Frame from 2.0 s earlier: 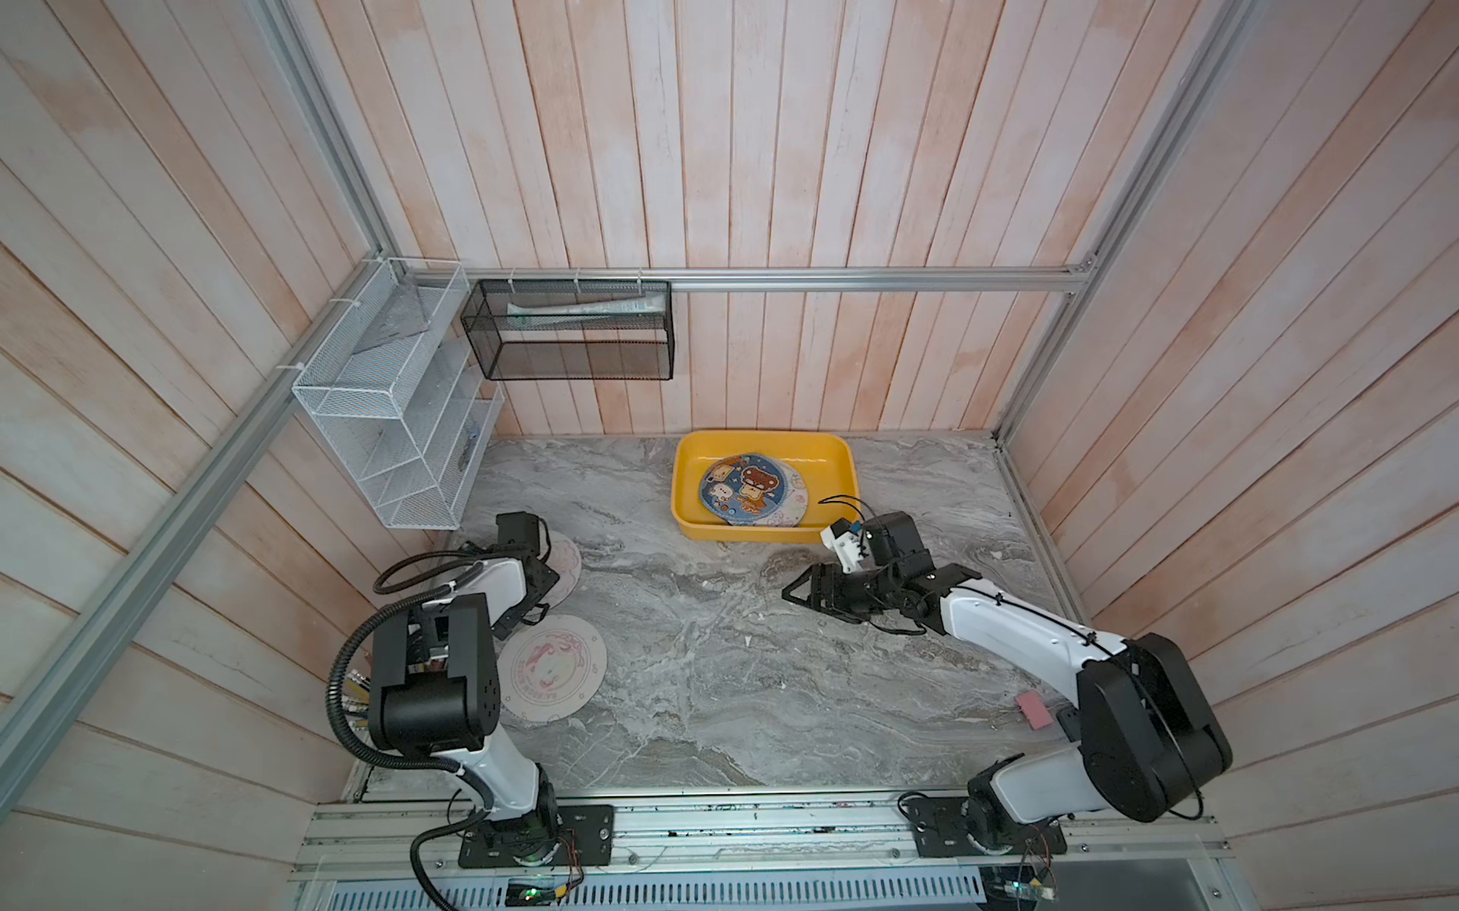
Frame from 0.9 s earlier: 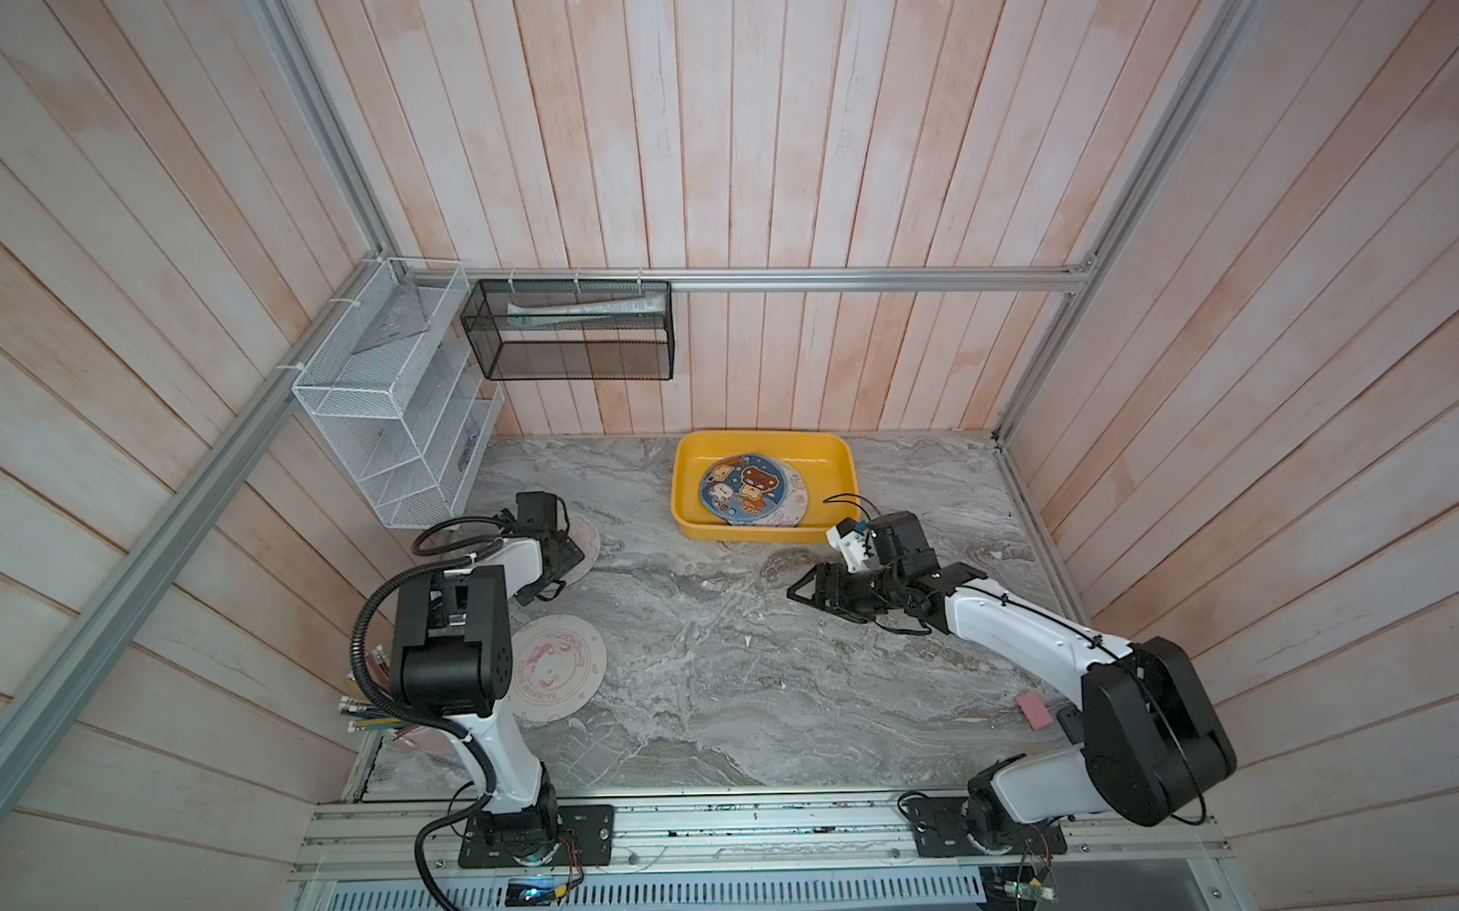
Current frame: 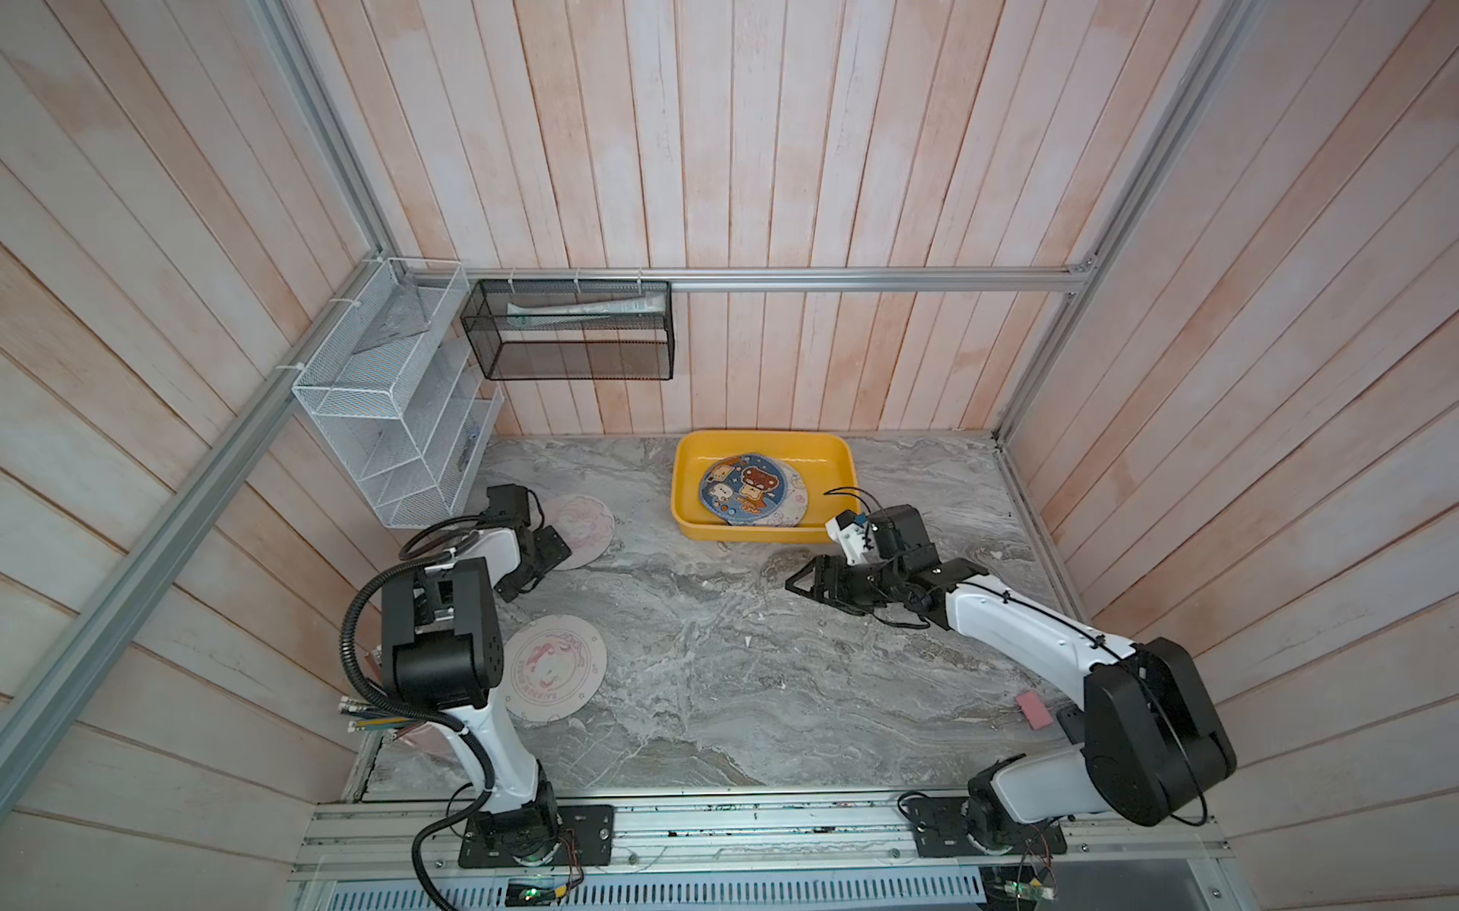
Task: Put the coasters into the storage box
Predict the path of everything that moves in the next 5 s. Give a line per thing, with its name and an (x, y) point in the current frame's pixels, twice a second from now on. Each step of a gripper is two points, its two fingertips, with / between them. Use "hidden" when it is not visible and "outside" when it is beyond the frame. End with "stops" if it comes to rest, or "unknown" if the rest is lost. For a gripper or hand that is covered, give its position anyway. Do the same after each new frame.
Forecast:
pale pink round coaster: (570, 531) (570, 531) (583, 519) (591, 515) (593, 515) (593, 515) (595, 518) (608, 536) (656, 592) (688, 630) (693, 638)
robot's left gripper: (519, 584)/(559, 554) (523, 563)/(558, 541) (545, 547)/(560, 539) (556, 542)/(556, 542) (556, 537)/(579, 525) (554, 482)/(583, 467) (565, 482)/(593, 469) (586, 501)/(614, 492) (631, 559)/(661, 551) (656, 597)/(690, 587) (632, 629)/(666, 619)
robot's right gripper: (787, 584)/(813, 594) (786, 579)/(812, 589) (784, 574)/(809, 585) (785, 573)/(810, 584) (785, 573)/(810, 583) (785, 573)/(810, 583) (785, 572)/(810, 584) (785, 572)/(810, 584) (782, 572)/(807, 583) (736, 603)/(764, 610) (727, 635)/(755, 638)

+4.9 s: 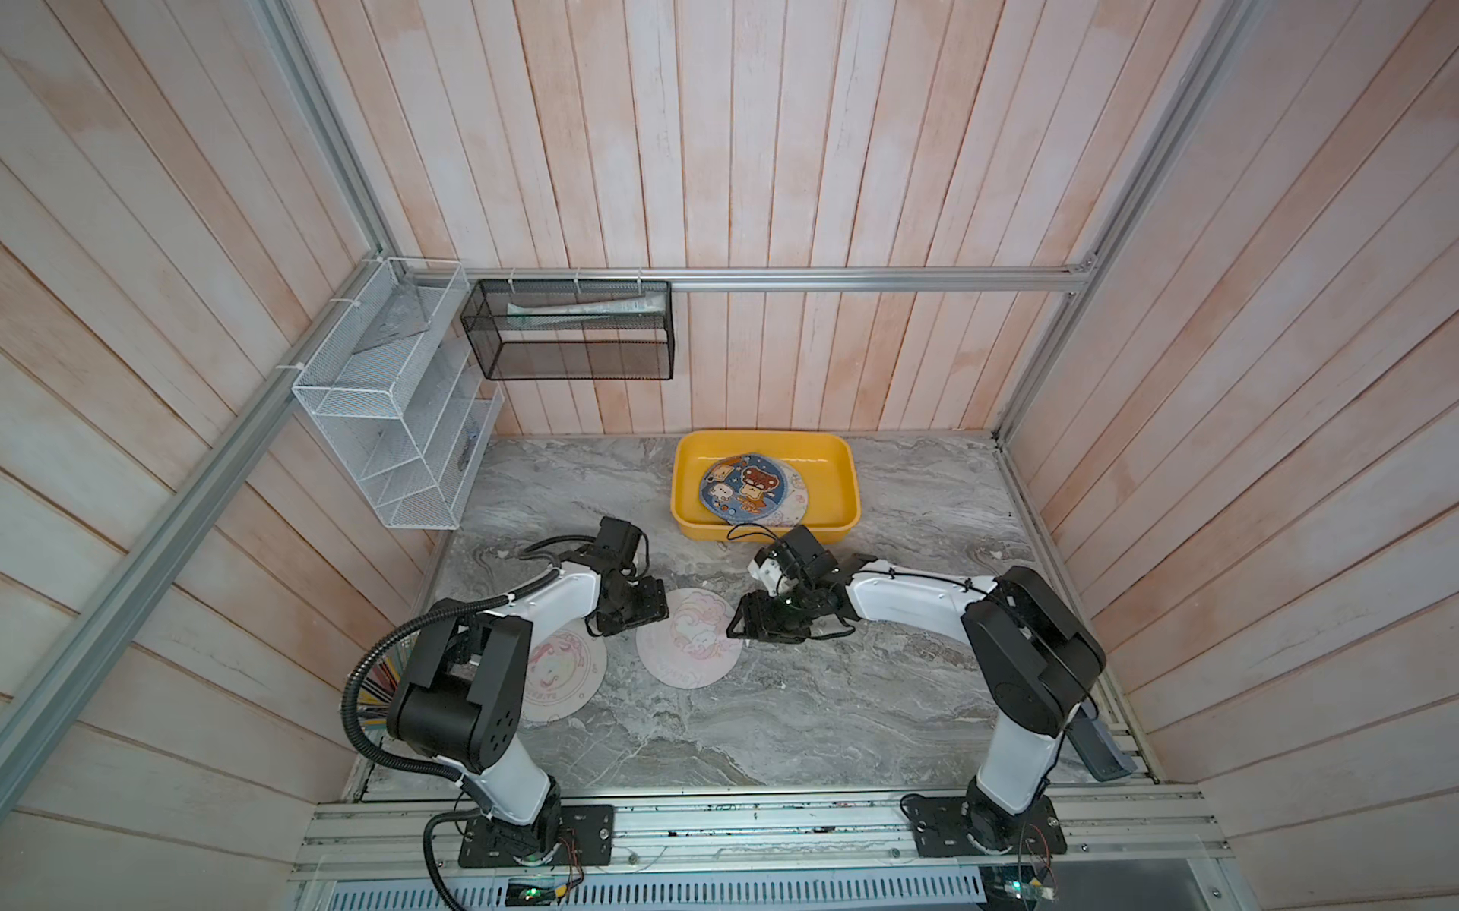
pale pink round coaster: (691, 638) (698, 640) (698, 640) (702, 646) (706, 563) (739, 486) (771, 477) (761, 494) stops
robot's left gripper: (632, 625)/(667, 614) (645, 631)/(672, 624) (656, 633)/(674, 628) (669, 638)/(671, 638) (696, 554)/(697, 553) (741, 464)/(742, 463) (765, 461)/(766, 461) (701, 484)/(737, 476) (670, 491)/(715, 481) (553, 588)/(601, 565) (491, 617)/(523, 593)
robot's right gripper: (728, 634)/(757, 638) (725, 633)/(751, 636) (727, 634)/(749, 637) (728, 635)/(750, 637) (756, 622)/(778, 627) (772, 609)/(793, 617) (779, 612)/(800, 620) (778, 609)/(800, 619) (778, 611)/(800, 620) (772, 600)/(794, 608) (765, 594)/(787, 601)

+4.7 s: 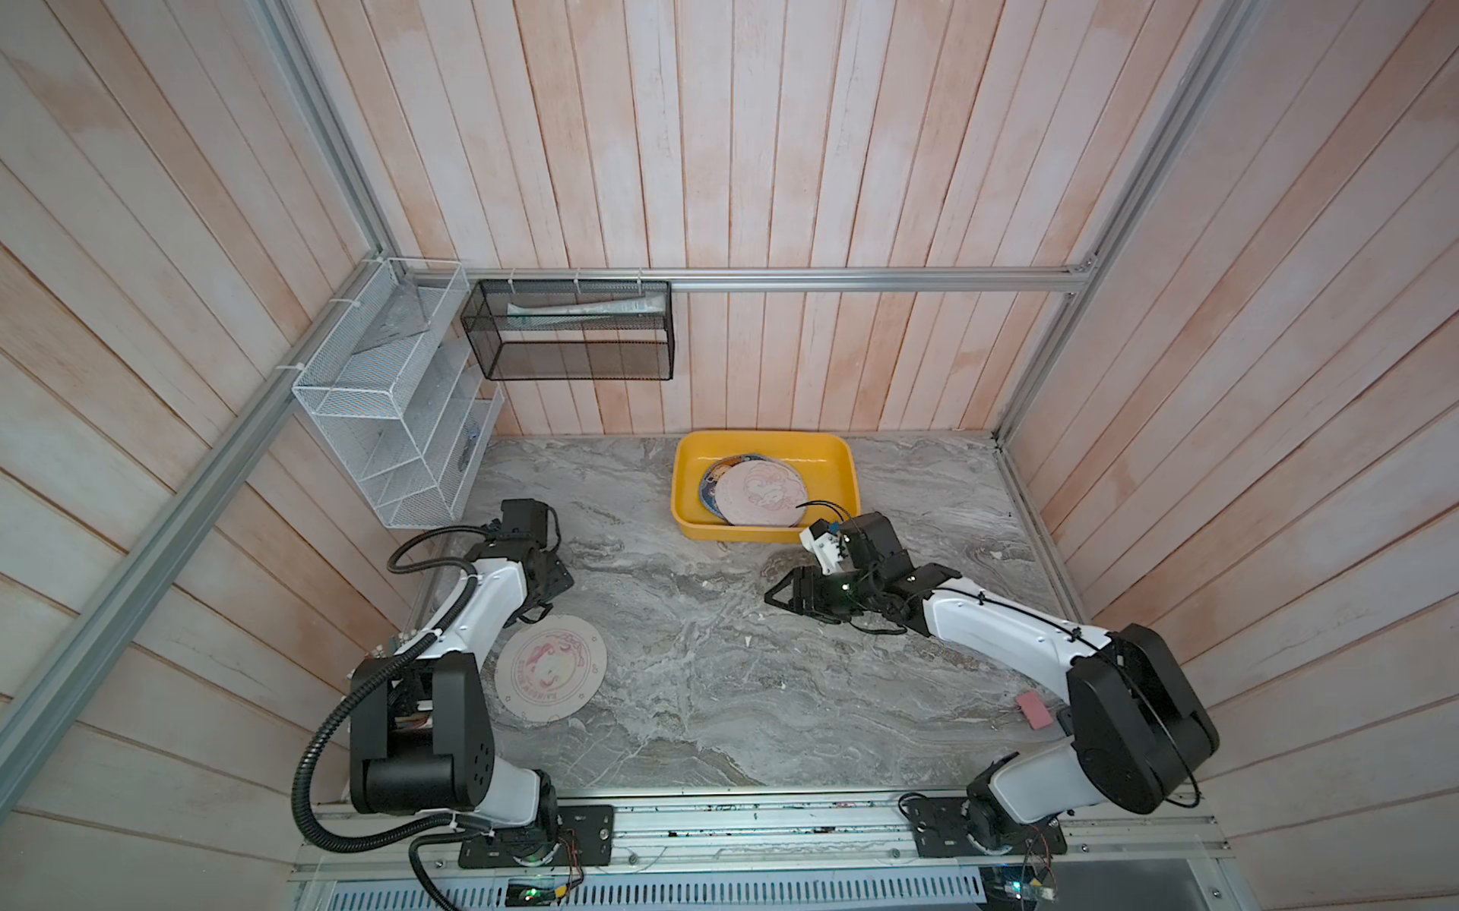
round coaster with pink pattern: (552, 667) (552, 667) (552, 667) (559, 670) (587, 686) (593, 699) (593, 699) (616, 695) (656, 687) (672, 683) (672, 683)
robot's left gripper: (511, 608)/(552, 583) (485, 631)/(515, 606) (483, 641)/(510, 617) (509, 641)/(535, 620) (585, 632)/(611, 614) (544, 669)/(594, 634) (524, 712)/(566, 665) (541, 704)/(582, 656) (608, 695)/(650, 653) (608, 696)/(654, 670) (618, 697)/(661, 680)
robot's right gripper: (767, 597)/(788, 605) (765, 593)/(787, 600) (765, 593)/(786, 599) (765, 592)/(787, 599) (766, 594)/(788, 600) (767, 597)/(789, 604) (769, 594)/(792, 601) (770, 594)/(793, 601) (768, 594)/(792, 601) (726, 648)/(752, 650) (715, 660)/(742, 660)

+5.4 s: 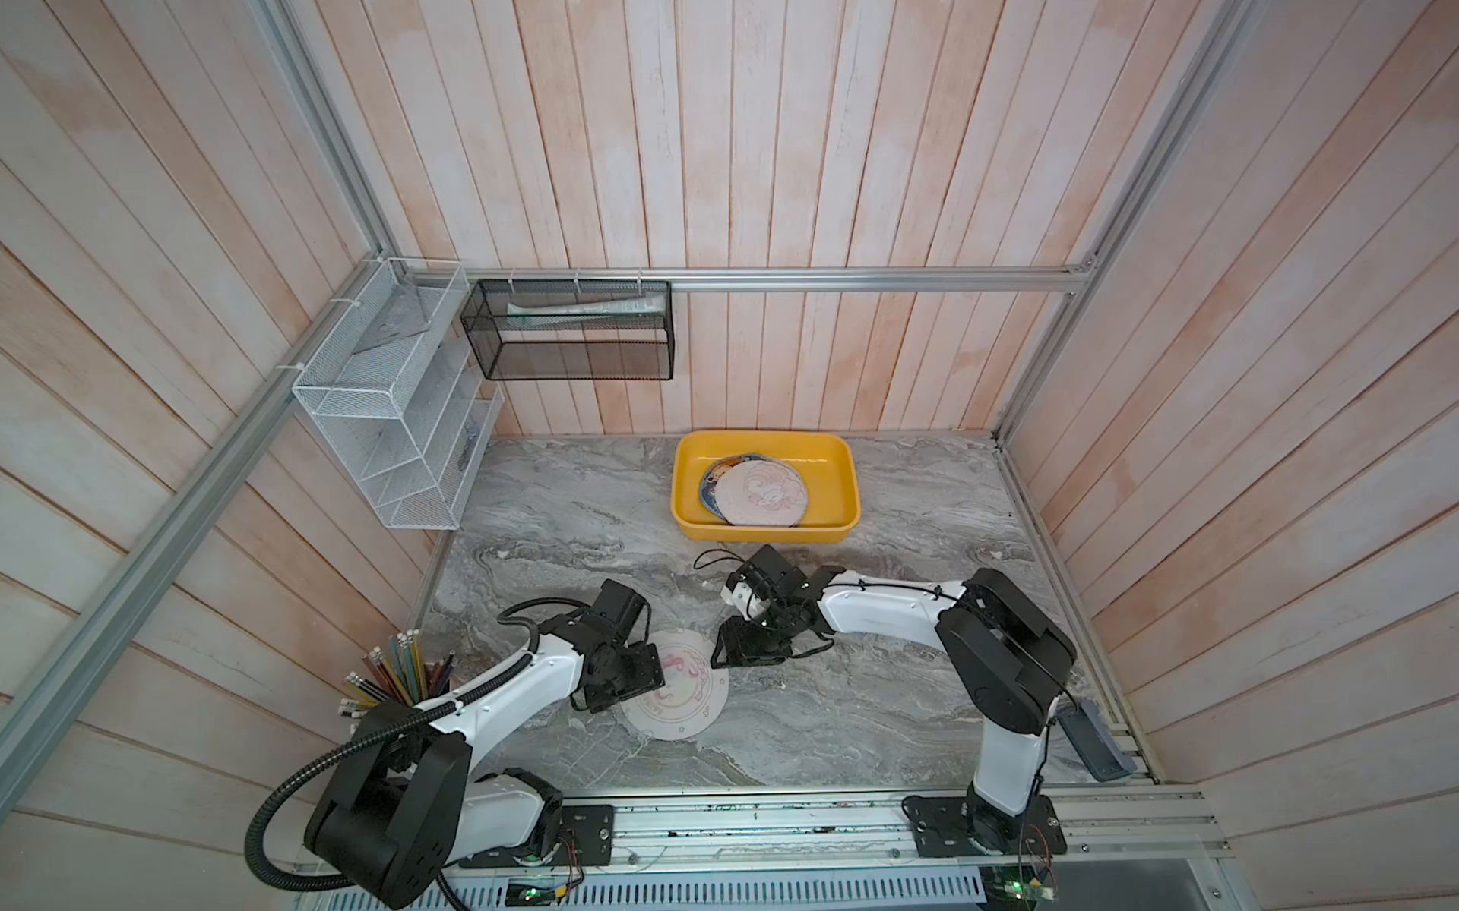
round coaster with pink pattern: (672, 683) (678, 681) (681, 680) (690, 652) (695, 545) (707, 486) (764, 487) stops
robot's left gripper: (620, 697)/(661, 681) (624, 695)/(663, 680) (627, 693)/(666, 678) (625, 689)/(676, 669) (621, 682)/(673, 660) (621, 679)/(672, 657) (620, 679)/(672, 656) (605, 643)/(657, 622) (574, 600)/(628, 583) (535, 581)/(592, 570) (517, 564)/(574, 554)
robot's right gripper: (712, 665)/(738, 664) (705, 665)/(728, 664) (714, 670)/(721, 669) (719, 646)/(721, 646) (710, 537)/(712, 537) (713, 472)/(715, 472) (786, 485)/(788, 485) (796, 504)/(822, 509) (825, 500)/(871, 501) (908, 560)/(964, 561) (926, 551)/(983, 555)

